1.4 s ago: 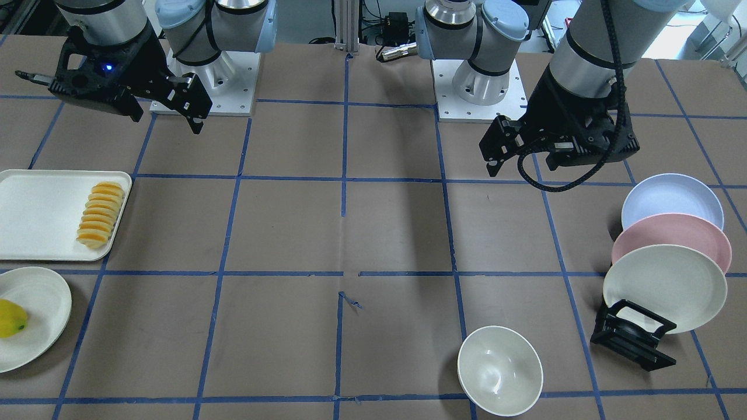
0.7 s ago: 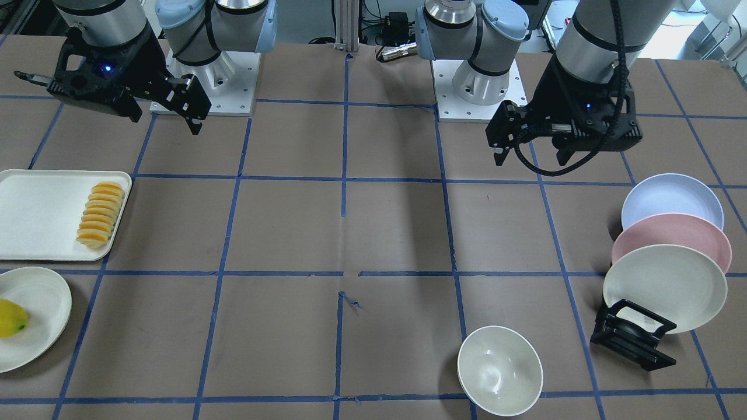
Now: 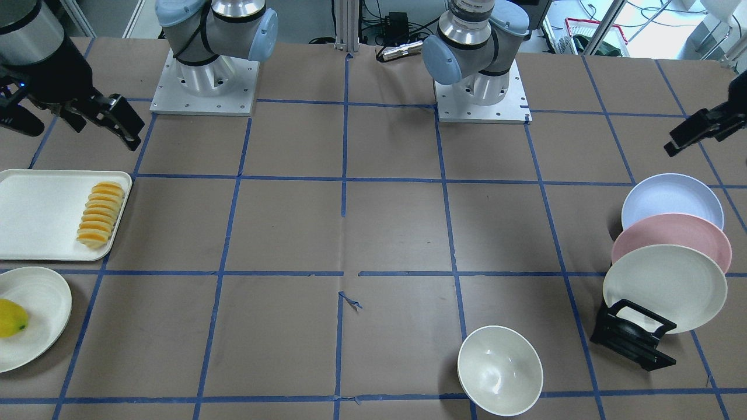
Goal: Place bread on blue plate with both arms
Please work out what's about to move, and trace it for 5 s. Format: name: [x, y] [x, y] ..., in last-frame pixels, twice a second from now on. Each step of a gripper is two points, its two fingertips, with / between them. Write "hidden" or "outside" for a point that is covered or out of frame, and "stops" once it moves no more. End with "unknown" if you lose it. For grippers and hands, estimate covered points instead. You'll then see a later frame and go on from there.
ridged yellow bread: [100, 213] [100, 213] [100, 213] [100, 213] [100, 213] [99, 214] [98, 214] [91, 214] [76, 213] [81, 217] [115, 228]
blue plate: [672, 209] [672, 209] [672, 209] [672, 209] [672, 209] [675, 209] [679, 209] [686, 198] [697, 167] [658, 160] [549, 186]
robot's left gripper: [713, 137]/[669, 151] outside/[729, 161] outside/[722, 187] [724, 175]/[701, 197] [711, 183]/[697, 197] [706, 189]/[699, 196] [704, 193]/[703, 194] [725, 181]/[725, 181] outside [744, 104]/[744, 104] [638, 121]/[638, 121]
robot's right gripper: [137, 147]/[86, 130] [97, 172]/[52, 154] [83, 203]/[40, 192] [82, 212]/[41, 206] [96, 218]/[56, 214] [108, 221]/[70, 219] [109, 224]/[84, 222] [93, 223]/[87, 223] [74, 222]/[68, 222] [68, 224]/[64, 223] [96, 228]/[92, 228]

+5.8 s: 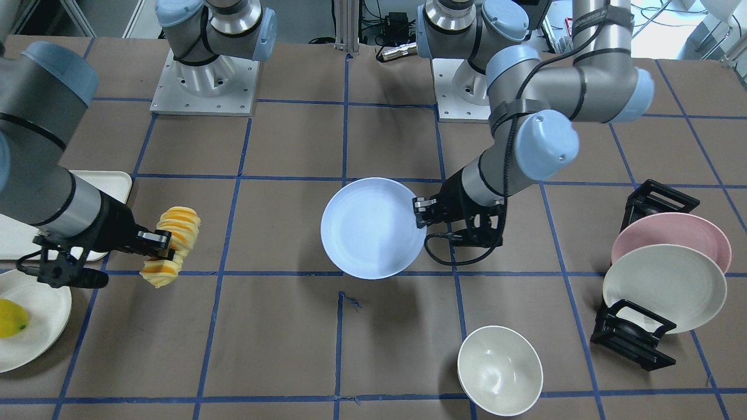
ridged yellow bread: [170, 246] [237, 260] [280, 257] [321, 251] [333, 243] [333, 237] stops
blue plate: [373, 228] [333, 237] stops
robot's left gripper: [423, 222]/[423, 222] [376, 235]/[376, 235] [389, 242]/[372, 241] [473, 221]/[429, 219] [539, 158]/[485, 156] [550, 163]/[492, 163] [536, 172]/[480, 174] [546, 159]/[489, 162] [547, 157]/[488, 155] [542, 157]/[483, 152] [539, 153]/[481, 148]
robot's right gripper: [172, 256]/[167, 255] [238, 270]/[233, 269] [298, 271]/[293, 270] [328, 263]/[324, 262] [334, 249]/[330, 248] [337, 241]/[323, 238] [343, 246]/[312, 239] [313, 241]/[271, 230] [245, 202]/[196, 193] [207, 154]/[154, 145] [202, 144]/[146, 135]

